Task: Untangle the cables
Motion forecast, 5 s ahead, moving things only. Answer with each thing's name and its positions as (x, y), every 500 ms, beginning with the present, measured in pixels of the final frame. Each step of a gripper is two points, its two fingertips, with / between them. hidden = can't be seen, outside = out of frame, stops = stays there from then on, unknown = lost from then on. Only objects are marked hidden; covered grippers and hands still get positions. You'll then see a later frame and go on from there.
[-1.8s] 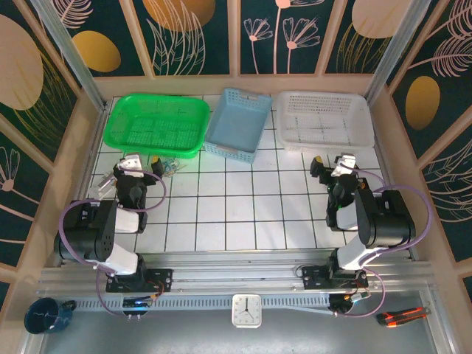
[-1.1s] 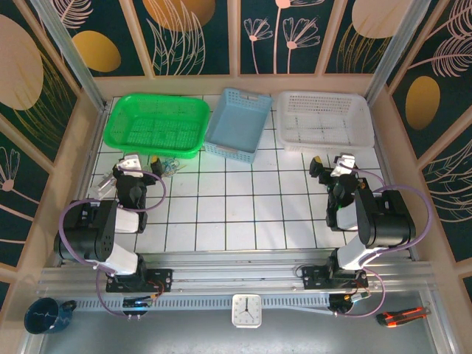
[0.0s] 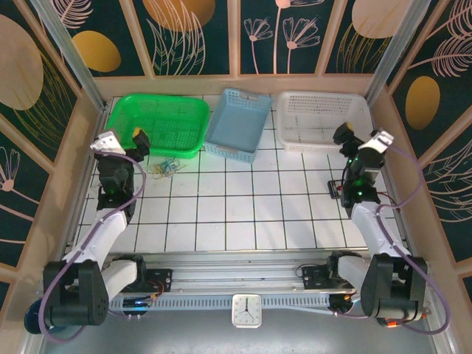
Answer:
tangle of coloured cables: (167, 167) (167, 167) (167, 167) (167, 167) (167, 167) (167, 167) (167, 167) (188, 178) (213, 192) (223, 198) (223, 198)
white cable: (166, 168) (166, 168) (166, 168) (166, 168) (166, 168) (166, 168) (166, 168) (186, 178) (211, 189) (221, 194) (221, 194)
yellow cable: (162, 170) (162, 170) (162, 170) (162, 170) (162, 170) (162, 170) (162, 170) (183, 179) (209, 190) (220, 195) (220, 195)
yellow cable: (167, 169) (167, 169) (167, 169) (167, 169) (167, 169) (167, 169) (167, 169) (187, 179) (212, 192) (222, 198) (222, 198)
robot's left gripper: (109, 139)/(136, 130) (142, 164)/(160, 153) (147, 161)/(164, 149) (150, 152)/(167, 141) (153, 145)/(169, 133) (148, 144)/(164, 133) (151, 163)/(168, 151) (169, 164)/(184, 155) (208, 179)/(222, 176) (215, 159)/(230, 157) (185, 164)/(201, 155)
robot's right gripper: (348, 125)/(370, 140) (283, 141)/(303, 147) (226, 161)/(245, 162) (221, 155)/(241, 159) (232, 142)/(251, 148) (236, 149)/(255, 153) (258, 163)/(278, 166) (263, 166)/(284, 169) (263, 157)/(285, 161) (263, 152)/(286, 158) (241, 163)/(255, 162)

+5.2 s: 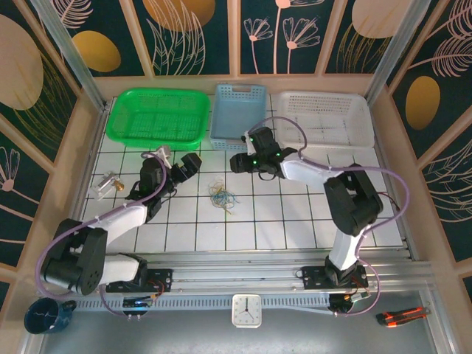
tangle of coloured cables: (223, 198) (223, 198) (223, 198) (223, 198) (223, 198) (225, 194) (230, 186) (230, 185) (229, 187) stops
white cable: (221, 194) (221, 194) (221, 194) (221, 194) (221, 193) (223, 186) (230, 173) (233, 169) (237, 159) (243, 141) (248, 134)
yellow cable: (220, 195) (220, 195) (220, 195) (220, 195) (220, 195) (222, 191) (228, 181) (230, 180) (229, 183) stops
yellow cable: (222, 198) (222, 198) (222, 198) (222, 198) (222, 198) (224, 194) (229, 185) (230, 184) (228, 186) stops
robot's left gripper: (183, 167)/(198, 157) (186, 170)/(200, 158) (186, 170)/(199, 158) (187, 169)/(199, 157) (188, 168)/(200, 156) (188, 169)/(201, 157) (197, 167)/(213, 163) (213, 166)/(230, 165) (230, 173)/(236, 174) (229, 179)/(232, 179) (227, 181)/(232, 182)
robot's right gripper: (233, 165)/(246, 163) (221, 178)/(233, 175) (222, 180)/(233, 177) (219, 179)/(232, 174) (216, 179)/(221, 177) (228, 164)/(228, 164) (236, 156)/(236, 156) (239, 152)/(239, 152) (240, 145)/(240, 145) (254, 119)/(254, 119) (266, 103)/(266, 103)

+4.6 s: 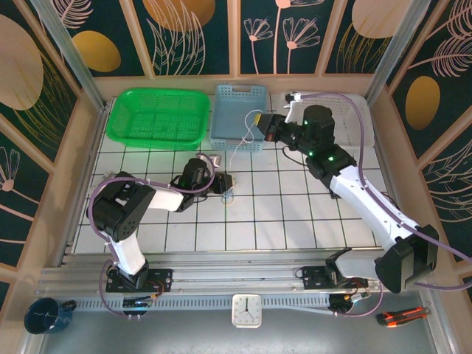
white cable: (244, 138) (250, 133) (255, 127) (257, 127) (254, 131) (248, 136) (248, 135) (248, 134) (253, 124) (270, 77) (241, 88)
robot's left gripper: (229, 179)/(232, 179) (227, 181)/(232, 182) (223, 170)/(236, 171) (222, 152)/(234, 153) (243, 140)/(250, 142) (243, 138)/(250, 138) (247, 136)/(249, 136) (249, 130)/(249, 130) (260, 78)/(260, 78) (268, 6)/(268, 6) (253, 25)/(253, 25)
robot's right gripper: (257, 118)/(257, 118) (267, 102)/(267, 102) (270, 101)/(270, 101) (270, 115)/(270, 115) (261, 121)/(261, 121) (258, 122)/(258, 122) (256, 125)/(256, 125) (255, 129)/(255, 129) (253, 132)/(257, 132) (259, 137)/(277, 136) (278, 146)/(296, 147)

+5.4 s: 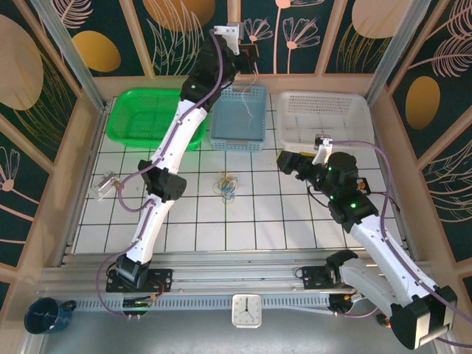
white cable: (248, 91) (243, 107) (244, 111) stops
robot's left gripper: (252, 46)/(252, 46) (242, 64)/(254, 65) (233, 71)/(258, 72) (213, 68)/(241, 68) (191, 97)/(221, 98) (176, 168)/(199, 165) (173, 179)/(193, 174) (176, 185)/(195, 180) (180, 184)/(200, 180) (183, 179)/(202, 175) (185, 175)/(204, 171)
robot's right gripper: (280, 152)/(298, 154) (282, 152)/(301, 154) (281, 153)/(299, 155) (272, 157)/(290, 160) (246, 164)/(262, 163) (228, 168)/(240, 165) (224, 181)/(233, 179) (226, 172)/(236, 170) (224, 171)/(234, 168) (226, 174)/(234, 172) (221, 172)/(231, 169)

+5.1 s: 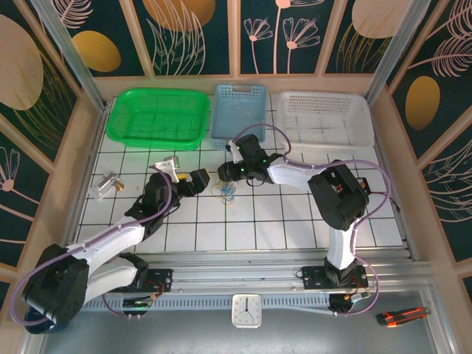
tangle of coloured cables: (227, 189) (227, 189) (227, 187) (233, 188) stops
yellow cable: (226, 183) (226, 181) (229, 170) (231, 161) (232, 154) (248, 145) (284, 132) (299, 129) stops
yellow cable: (226, 186) (226, 186) (227, 184) (235, 181) (240, 180) stops
robot's left gripper: (186, 175)/(205, 171) (189, 173)/(207, 169) (192, 173)/(210, 169) (202, 167)/(219, 166) (210, 165)/(225, 168) (218, 157)/(232, 161) (213, 164)/(228, 167) (209, 162)/(225, 164) (204, 166)/(221, 165) (201, 168)/(217, 164) (194, 173)/(211, 167)
robot's right gripper: (221, 174)/(230, 172) (227, 173)/(227, 173) (233, 158)/(233, 158) (238, 149)/(238, 149) (239, 145)/(239, 145) (240, 139)/(240, 139) (296, 108)/(296, 108) (305, 108)/(316, 115) (267, 130)/(280, 133) (249, 171)/(258, 171) (230, 162)/(242, 163)

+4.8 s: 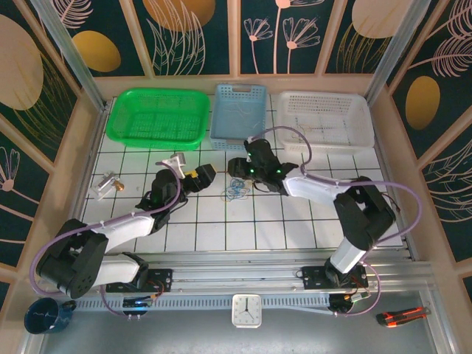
yellow cable: (240, 180) (240, 180) (240, 180) (240, 180) (240, 179) (239, 176) (238, 171) (242, 151) (246, 131) (283, 111) (308, 109)
robot's left gripper: (195, 172)/(212, 166) (193, 176)/(210, 170) (193, 177)/(210, 171) (193, 177)/(210, 171) (194, 178)/(211, 173) (204, 167)/(222, 173) (217, 169)/(234, 179) (227, 162)/(235, 166) (232, 165)/(234, 166) (220, 169)/(231, 175) (210, 164)/(227, 171)
robot's right gripper: (232, 166)/(244, 167) (229, 165)/(243, 166) (226, 165)/(237, 166) (231, 164)/(235, 164) (231, 161)/(231, 161) (232, 149)/(232, 149) (227, 152)/(227, 152) (223, 137)/(223, 137) (224, 118)/(224, 118) (285, 86)/(285, 86) (324, 87)/(324, 87)

